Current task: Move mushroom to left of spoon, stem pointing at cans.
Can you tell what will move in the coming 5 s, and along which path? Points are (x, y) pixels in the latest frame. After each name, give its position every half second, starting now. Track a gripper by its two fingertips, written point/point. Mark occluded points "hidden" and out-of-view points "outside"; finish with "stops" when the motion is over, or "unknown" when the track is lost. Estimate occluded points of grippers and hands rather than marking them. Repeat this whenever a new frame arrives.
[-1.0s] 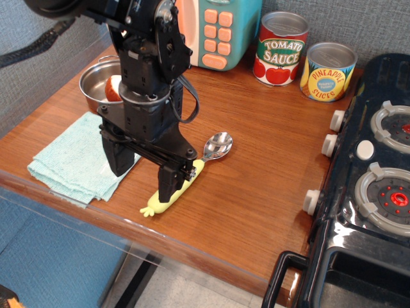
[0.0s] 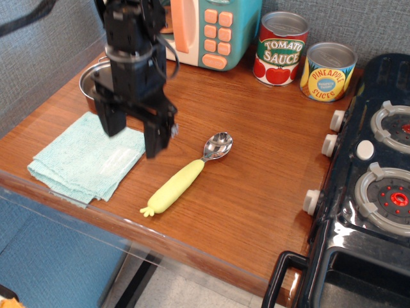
plush mushroom: hidden (131, 84) (131, 84) (131, 85) (134, 87) (134, 82) (140, 76) (190, 127) (225, 166) (250, 176) (274, 187)
black robot gripper: (113, 134)/(153, 156) (106, 69)/(145, 86) (114, 73)/(149, 86) (120, 81)/(146, 92) (128, 83)/(140, 88) (126, 75)/(134, 78) (131, 67)/(139, 69) (180, 117)/(188, 121) (217, 156)/(225, 161) (201, 145)/(229, 163) (184, 134)/(232, 165)

